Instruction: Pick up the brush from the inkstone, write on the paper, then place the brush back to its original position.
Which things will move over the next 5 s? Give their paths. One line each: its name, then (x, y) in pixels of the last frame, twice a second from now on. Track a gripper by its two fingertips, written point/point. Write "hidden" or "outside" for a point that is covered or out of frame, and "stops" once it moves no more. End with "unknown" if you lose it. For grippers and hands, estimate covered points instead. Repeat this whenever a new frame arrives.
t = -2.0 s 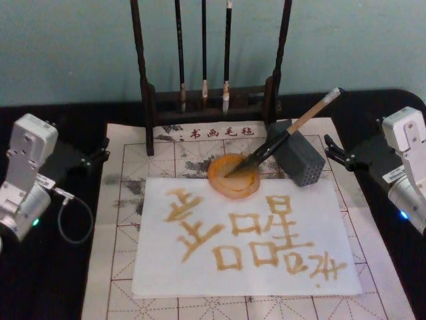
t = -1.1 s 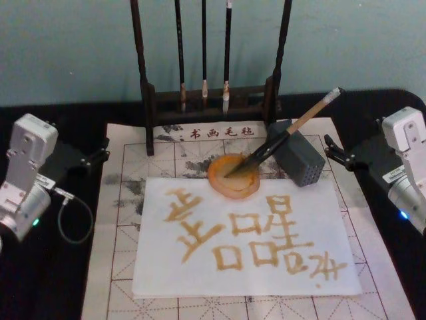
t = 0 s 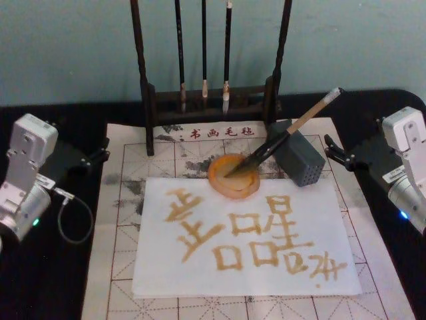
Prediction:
robot's right gripper: (328, 136)/(366, 114) (328, 136)/(366, 114) (328, 135)/(366, 115) (319, 132)/(353, 125) (317, 122)/(343, 131) (316, 118)/(337, 134) (315, 118)/(336, 135) (315, 118)/(336, 135) (308, 114)/(329, 131) (301, 103)/(322, 122) (299, 96)/(319, 116)

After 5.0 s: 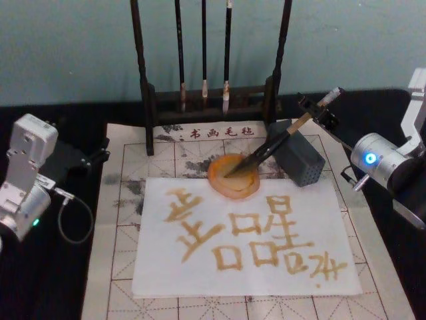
large wooden-handled calligraphy brush: (280, 137) (280, 137) (280, 137) (280, 137) (280, 137) (282, 131) (284, 123) (287, 115) (287, 112) (292, 113) (308, 126)
robot's right gripper: (299, 96)/(319, 116) (295, 99)/(316, 118) (295, 100)/(316, 119) (296, 100)/(315, 117) (301, 105)/(310, 113) (304, 108)/(308, 112) (305, 98)/(309, 102) (305, 81)/(310, 83) (301, 77)/(307, 77) (303, 80)/(309, 80) (319, 93)/(325, 92)

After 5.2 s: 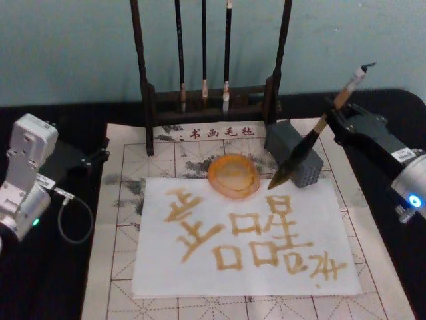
large wooden-handled calligraphy brush: (315, 133) (327, 139) (339, 145) (347, 149) (341, 150) (339, 153) (343, 154) (350, 154) (357, 154) (347, 142) (324, 122)
robot's right gripper: (327, 99)/(334, 98) (346, 114)/(353, 112) (355, 121)/(363, 119) (356, 120)/(364, 118) (347, 120)/(355, 118) (345, 124)/(353, 122) (349, 128)/(357, 125) (359, 130)/(367, 127) (364, 129)/(372, 126) (366, 113)/(375, 111) (344, 86)/(351, 86)

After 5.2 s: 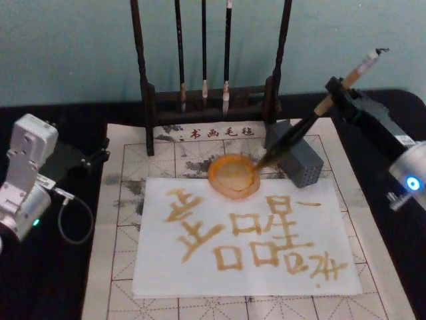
large wooden-handled calligraphy brush: (315, 114) (290, 113) (277, 117) (278, 121) (278, 125) (278, 128) (278, 131) stops
robot's right gripper: (333, 80)/(339, 81) (312, 79)/(316, 82) (300, 87)/(304, 91) (301, 93)/(305, 98) (302, 100)/(306, 105) (302, 103)/(306, 108) (301, 102)/(306, 108) (296, 97)/(310, 112) (293, 94)/(313, 116) (295, 94)/(314, 116) (303, 103)/(323, 123)

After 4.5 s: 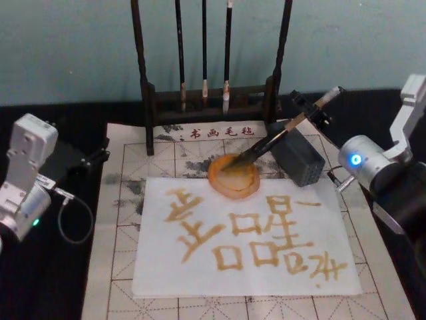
robot's right gripper: (295, 94)/(314, 116) (303, 103)/(323, 123) (299, 128)/(327, 135) (290, 153)/(324, 143) (287, 169)/(323, 152) (284, 180)/(320, 161) stops

